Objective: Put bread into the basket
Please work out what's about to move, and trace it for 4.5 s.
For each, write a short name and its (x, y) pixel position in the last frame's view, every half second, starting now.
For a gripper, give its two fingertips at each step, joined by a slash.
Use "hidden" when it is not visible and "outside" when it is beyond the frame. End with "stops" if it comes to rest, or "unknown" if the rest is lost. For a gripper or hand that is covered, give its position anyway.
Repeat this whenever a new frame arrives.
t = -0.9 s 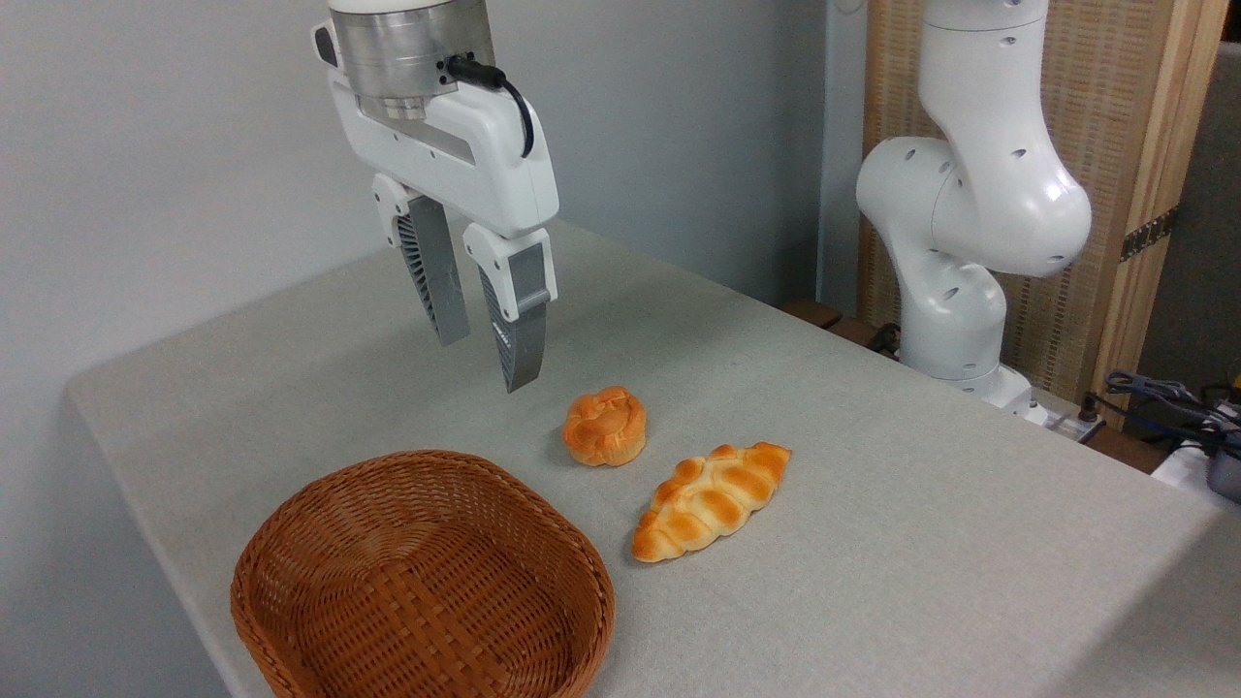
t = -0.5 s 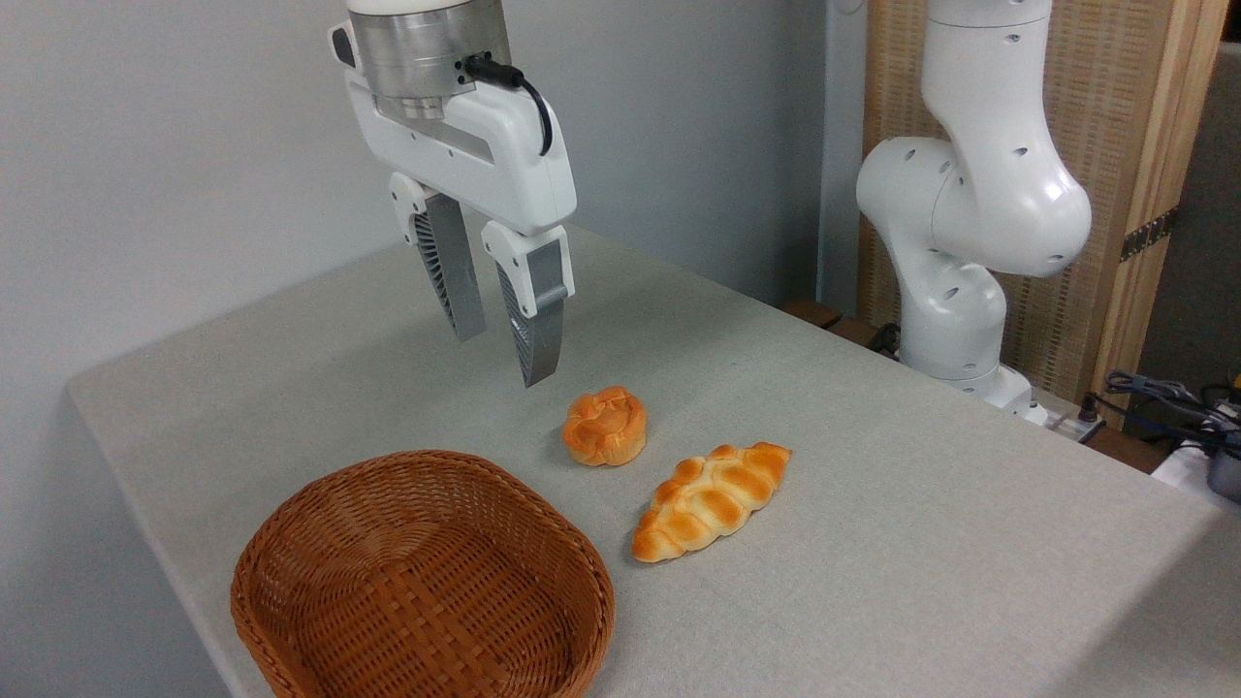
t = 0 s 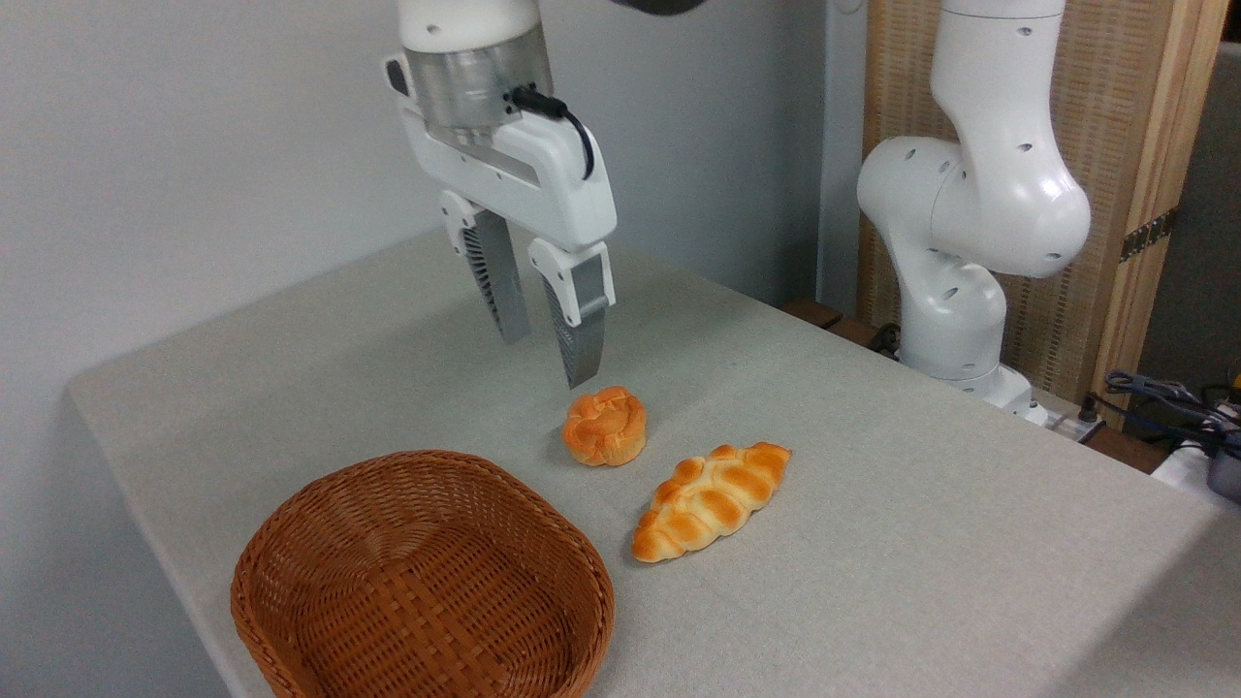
round bread roll: (605, 427) (605, 427) (598, 424) (565, 409) (532, 395) (459, 412) (417, 519) (415, 563) stops
robot gripper: (516, 337)/(582, 382) (556, 377)/(603, 415) (581, 406)/(613, 438) (548, 392)/(578, 420) (514, 377)/(543, 402) (441, 388)/(470, 418) (404, 460)/(418, 496) (386, 469)/(403, 506) (432, 394)/(476, 433) (483, 320)/(551, 363)

